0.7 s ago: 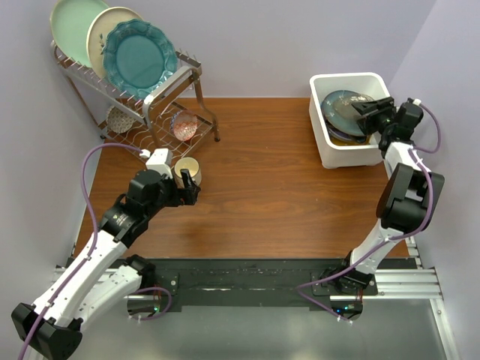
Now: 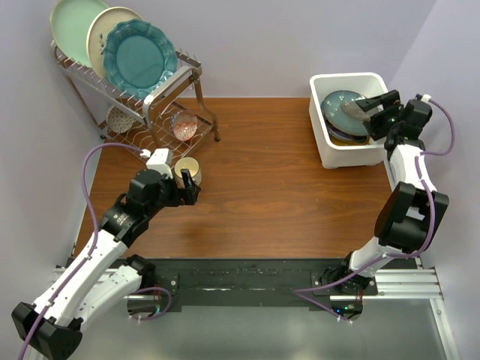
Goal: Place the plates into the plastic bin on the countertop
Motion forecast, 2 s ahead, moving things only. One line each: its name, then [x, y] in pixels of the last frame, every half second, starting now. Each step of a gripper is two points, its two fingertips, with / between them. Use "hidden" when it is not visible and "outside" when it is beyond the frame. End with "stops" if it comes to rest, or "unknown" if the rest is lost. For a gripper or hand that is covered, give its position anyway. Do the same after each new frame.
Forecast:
robot's right gripper: [358, 102]/[365, 121] [350, 110]/[360, 129] [344, 120]/[359, 137] [335, 132]/[354, 147] [314, 170]/[335, 180]

